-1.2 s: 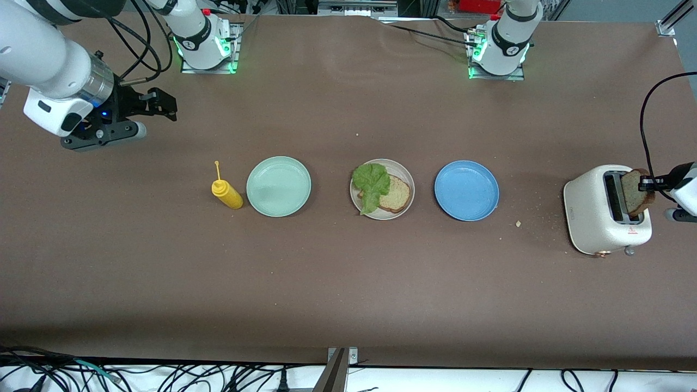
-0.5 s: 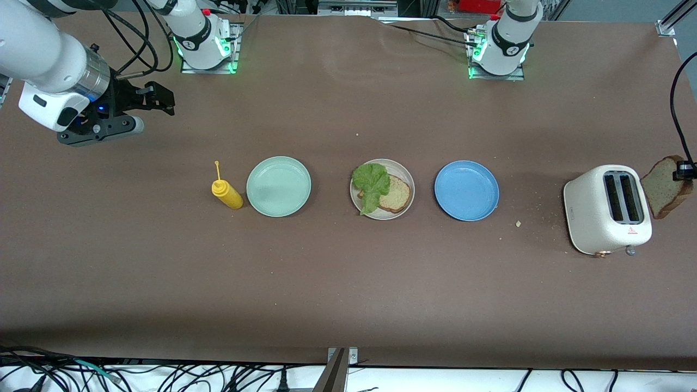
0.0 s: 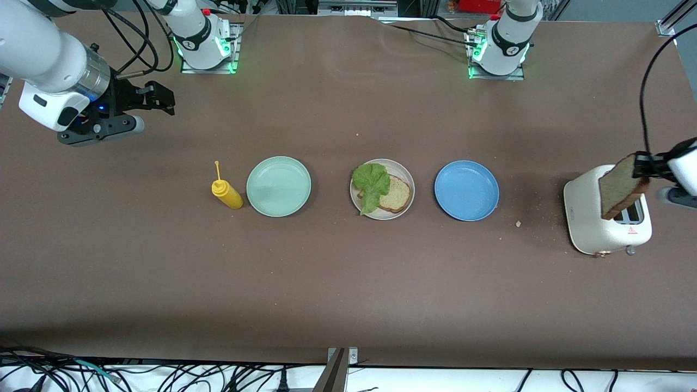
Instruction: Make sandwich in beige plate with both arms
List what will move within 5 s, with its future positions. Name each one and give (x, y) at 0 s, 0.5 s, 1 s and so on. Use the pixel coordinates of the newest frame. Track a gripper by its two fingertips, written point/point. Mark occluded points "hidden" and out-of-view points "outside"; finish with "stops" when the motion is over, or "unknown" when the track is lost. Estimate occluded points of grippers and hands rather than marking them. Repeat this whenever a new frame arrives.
toasted bread slice: (623, 186) (530, 179) (437, 171) (389, 180) (380, 183) (379, 185) stops
robot's left gripper: (633, 173)/(637, 174) (543, 168)/(545, 170) (450, 164)/(451, 166) (401, 177)/(402, 178) (386, 181)/(387, 182) (397, 184)/(398, 185) (402, 181)/(405, 189) (410, 181)/(416, 196) (445, 184)/(458, 203) (481, 173)/(510, 190) (542, 154)/(585, 165)
robot's right gripper: (128, 120)/(169, 111) (67, 125)/(112, 121) (78, 135)/(122, 129) (73, 137)/(117, 132) (59, 134)/(103, 131) (50, 133)/(94, 131) stops

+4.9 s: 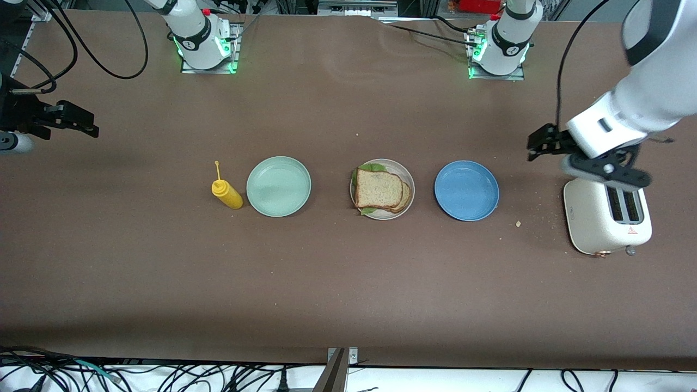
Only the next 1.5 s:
robot's left gripper: (530, 157)/(572, 170) (557, 132)/(601, 141) (552, 131)/(596, 140) (550, 130)/(594, 140)

